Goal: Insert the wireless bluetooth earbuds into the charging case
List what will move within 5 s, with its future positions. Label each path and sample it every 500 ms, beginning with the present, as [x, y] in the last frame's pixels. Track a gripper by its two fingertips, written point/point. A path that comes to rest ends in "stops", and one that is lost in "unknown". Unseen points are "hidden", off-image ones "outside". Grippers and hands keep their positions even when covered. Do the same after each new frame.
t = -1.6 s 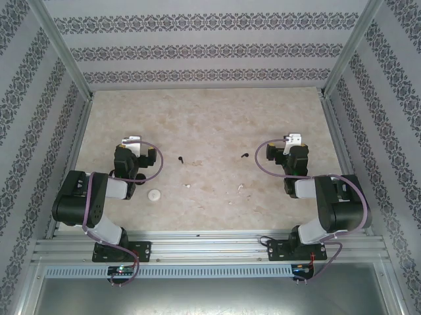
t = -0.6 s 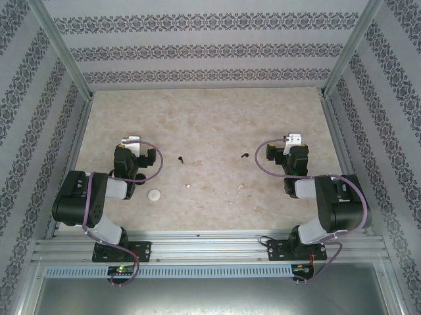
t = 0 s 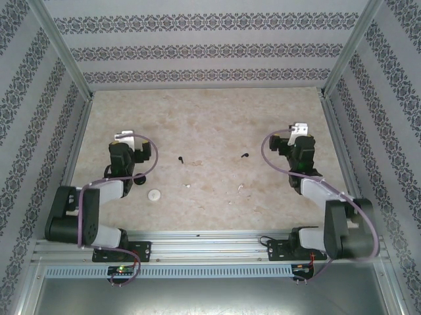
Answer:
white round charging case: [154, 195] [154, 195] [154, 195] hidden hidden hidden hidden [232, 179] [231, 176] [227, 170] [227, 166]
robot's left gripper: [121, 142]/[144, 142] [117, 159]/[139, 149] [139, 190]/[162, 187] [148, 195]/[166, 194] [151, 196]/[162, 195] [177, 193]/[186, 193] [216, 181]/[222, 184] [226, 177]/[231, 181] [226, 175]/[233, 181] [220, 166]/[228, 178] [214, 160]/[218, 176]
robot's right gripper: [277, 134]/[300, 135] [257, 150]/[280, 153] [224, 176]/[246, 175] [229, 181]/[252, 182] [234, 180]/[256, 182] [233, 175]/[252, 182] [223, 171]/[237, 181] [223, 172]/[229, 177] [226, 173]/[228, 175] [226, 163]/[228, 164] [226, 161]/[228, 161]

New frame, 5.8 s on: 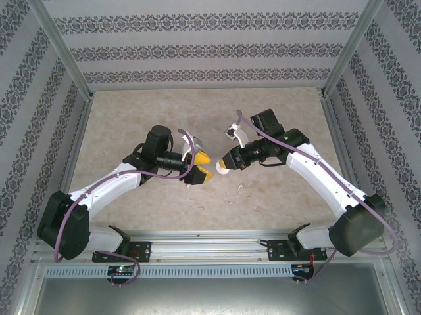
white round charging case: [222, 167] [222, 167] [221, 168] [220, 169] [221, 169] [220, 165] [218, 157] stops
robot's left gripper: [210, 161]/[212, 175] [213, 161]/[213, 173] [215, 165]/[214, 173] [219, 165]/[219, 172] [221, 168]/[220, 173] [221, 165]/[221, 167] [218, 158]/[218, 160] stops
robot's right gripper: [221, 164]/[223, 163] [220, 164]/[222, 162] [220, 164]/[221, 163] [219, 166]/[221, 164] [218, 166]/[220, 164] [217, 158]/[222, 153] [222, 156]/[227, 154] [220, 153]/[224, 151] [218, 154]/[221, 153] stops

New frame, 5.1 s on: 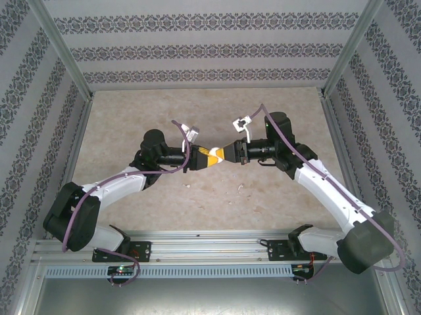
white round charging case: [216, 155] [216, 155] [209, 157] [199, 161] [188, 167] [198, 164] [203, 161] [204, 160] [207, 164] stops
robot's left gripper: [217, 158]/[217, 159] [216, 157]/[217, 159] [212, 155]/[213, 157] [198, 160]/[199, 162] [186, 170]/[187, 172] [198, 164]/[199, 166] [205, 162]/[205, 163] [206, 161]/[206, 162] [203, 155]/[203, 163] [207, 158]/[207, 164] [207, 160]/[207, 166]
robot's right gripper: [217, 154]/[218, 153] [220, 152]/[223, 151] [222, 151]/[226, 150] [220, 158]/[227, 159] [193, 162]/[200, 163] [198, 155]/[203, 154] [202, 154]/[204, 153] [203, 155]/[205, 155] [205, 159]/[207, 158] stops

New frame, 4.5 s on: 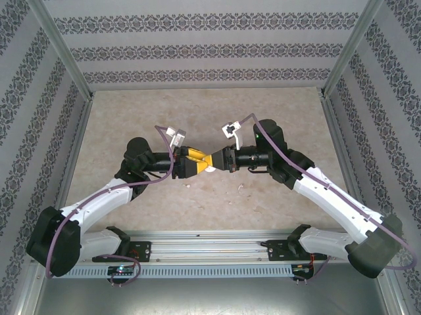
white round charging case: [209, 165] [209, 164] [209, 163] [199, 164] [189, 164] [180, 165] [176, 170] [172, 176] [171, 178] [171, 180] [170, 184]
robot's left gripper: [207, 158]/[207, 164] [207, 160]/[207, 166] [208, 161]/[208, 166] [205, 164]/[205, 165] [198, 165]/[198, 167] [178, 167]/[179, 169] [171, 176]/[173, 178] [170, 179]/[171, 181] [168, 180]/[170, 182] [169, 182]/[170, 184] [168, 187]/[170, 189]
robot's right gripper: [206, 160]/[208, 159] [207, 159]/[209, 158] [206, 158]/[208, 157] [205, 157]/[207, 156] [206, 152]/[210, 153] [206, 166]/[215, 169] [179, 185]/[190, 190] [178, 182]/[189, 187] [176, 174]/[187, 179] [179, 181]/[191, 186] [180, 184]/[188, 189]

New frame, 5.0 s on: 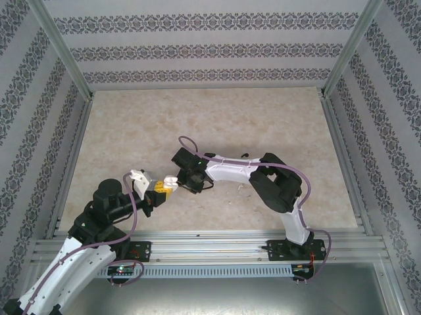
white round charging case: [170, 184] [171, 184] [173, 185] [179, 178] [190, 164] [194, 158] [191, 159] [188, 158] [184, 159] [181, 161] [183, 163]
robot's left gripper: [168, 187]/[170, 189] [169, 188]/[171, 190] [170, 188]/[171, 190] [177, 180]/[178, 182] [189, 164]/[191, 166] [192, 159]/[194, 160] [188, 160]/[190, 162] [187, 161]/[188, 162] [182, 161]/[184, 163] [179, 164]/[181, 165] [181, 166]/[182, 167]
robot's right gripper: [180, 184]/[188, 189] [185, 182]/[187, 183] [204, 183]/[206, 184] [220, 134]/[224, 135] [227, 98]/[234, 101] [229, 91]/[237, 95] [229, 93]/[237, 99] [228, 95]/[232, 99] [218, 101]/[222, 104] [215, 105]/[218, 107] [227, 86]/[233, 92]

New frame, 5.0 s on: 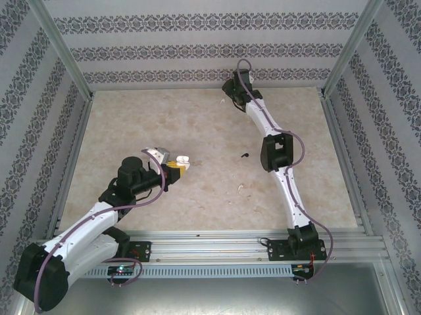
white round charging case: [183, 163] [182, 164] [181, 165] [179, 165] [178, 166] [175, 167] [173, 169] [172, 171] [172, 172] stops
white earbud: [222, 101] hidden hidden hidden hidden [195, 124] hidden hidden hidden [202, 160] [202, 161]
robot's left gripper: [181, 166]/[182, 167] [180, 166]/[182, 168] [179, 167]/[181, 168] [178, 168]/[179, 170] [176, 168]/[178, 170] [173, 169]/[174, 170] [171, 172]/[173, 173] [170, 174]/[171, 175] [170, 174]/[172, 176] stops
robot's right gripper: [227, 86]/[233, 92] [225, 90]/[230, 96] [222, 92]/[227, 97] [215, 94]/[219, 98] [204, 100]/[209, 103] [191, 115]/[196, 117] [189, 128]/[193, 128] [189, 137]/[192, 137] [200, 156]/[205, 154] [196, 154]/[205, 152] [196, 160]/[207, 160]

